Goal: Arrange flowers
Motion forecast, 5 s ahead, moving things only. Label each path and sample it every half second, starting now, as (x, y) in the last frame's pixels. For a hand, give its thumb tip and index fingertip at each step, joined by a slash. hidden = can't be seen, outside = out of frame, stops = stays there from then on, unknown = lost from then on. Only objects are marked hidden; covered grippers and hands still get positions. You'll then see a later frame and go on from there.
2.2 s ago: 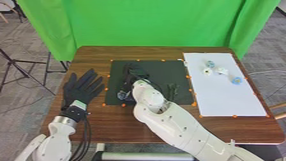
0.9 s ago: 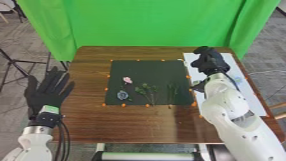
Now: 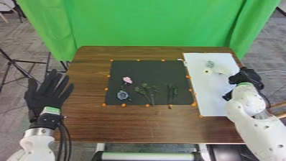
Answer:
light blue flower: hidden (236, 80) hidden hidden hidden hidden hidden (150, 78) (140, 82) (139, 85) (141, 84)
left hand: (31, 80)/(55, 70) (28, 82)/(56, 72) (36, 79)/(60, 70) (41, 77)/(63, 69) (44, 75)/(66, 67) (44, 74)/(66, 67) (44, 74)/(66, 67) (48, 73)/(70, 67) (53, 74)/(73, 68) stops
right hand: (234, 85)/(229, 81) (234, 83)/(228, 77) (232, 84)/(226, 81) (231, 85)/(227, 82) (231, 87)/(227, 84) (220, 80)/(214, 77) (194, 74)/(188, 71) (160, 78)/(154, 75) (143, 82)/(137, 80) (143, 85)/(138, 82) (145, 84)/(140, 82)

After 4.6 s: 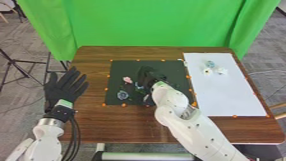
small white daisy: (207, 72) (207, 72) (207, 72) (207, 72) (207, 72) (207, 72) (207, 72) (207, 72) hidden (169, 67) (162, 74)
left hand: (53, 73)/(74, 68) (52, 74)/(73, 68) (54, 74)/(74, 68) (52, 75)/(71, 68) (48, 75)/(67, 68) (40, 75)/(63, 67) (41, 75)/(63, 66) (42, 75)/(64, 66) (43, 75)/(64, 67) (43, 76)/(64, 68) (47, 76)/(68, 68)
right hand: (143, 85)/(139, 82) (145, 84)/(140, 81) (147, 85)/(139, 82) (158, 75)/(148, 71) (185, 68)/(175, 63) (215, 69)/(209, 67) (212, 74)/(207, 72) (209, 78)/(204, 77) (205, 79)/(201, 77) (187, 75)/(183, 72) (169, 79)/(165, 75)

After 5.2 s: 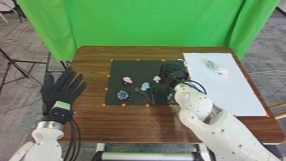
small white daisy: (157, 79) (158, 83) (157, 87) (156, 90) stops
white carnation: (222, 71) (222, 71) (222, 71) (222, 71) (222, 71) (222, 71) (222, 71) (222, 71) hidden hidden (172, 76)
right hand: (164, 83)/(160, 80) (163, 85)/(158, 82) (161, 87)/(156, 83) (159, 88)/(153, 84) (177, 77)/(171, 73) (213, 70)/(206, 66) (225, 73)/(220, 70) (220, 76)/(216, 75) (215, 79)/(210, 76) (191, 79)/(187, 76) (178, 80)/(174, 77)

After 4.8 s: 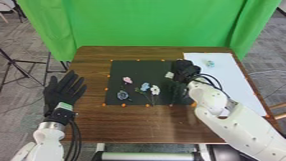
white carnation: (171, 75) (173, 79) (172, 83) stops
round teal flower: (210, 64) (210, 64) (210, 64) (210, 64) hidden hidden hidden hidden (186, 79) (181, 93) (181, 95)
left hand: (53, 77)/(72, 71) (51, 75)/(70, 70) (49, 75)/(68, 70) (47, 76)/(67, 71) (48, 76)/(67, 71) (53, 71)/(72, 66) (58, 66)/(78, 61) (63, 64)/(82, 59) (65, 64)/(84, 59) (66, 66)/(85, 61) (64, 68)/(84, 63)
right hand: (177, 80)/(173, 76) (178, 82)/(174, 78) (178, 86)/(174, 82) (182, 82)/(177, 78) (205, 67)/(197, 63) (207, 69)/(200, 65) (209, 70)/(204, 68) (204, 74)/(200, 72) (189, 81)/(185, 78) (185, 94)/(180, 90) (185, 95)/(180, 91)

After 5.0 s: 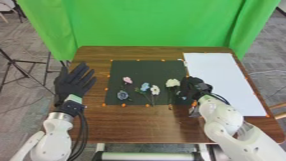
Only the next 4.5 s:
left hand: (64, 68)/(84, 63) (62, 68)/(82, 63) (52, 67)/(74, 60) (35, 70)/(58, 61) (27, 70)/(51, 60) (26, 69)/(50, 58) (26, 68)/(50, 57) (27, 67)/(50, 56) stops
right hand: (185, 95)/(180, 91) (186, 96)/(176, 91) (196, 70)/(193, 60) (195, 62)/(198, 41) (195, 67)/(199, 43) (193, 67)/(197, 44) (193, 68)/(197, 45) (194, 69)/(197, 47) (192, 70)/(196, 48) (192, 71)/(195, 48)

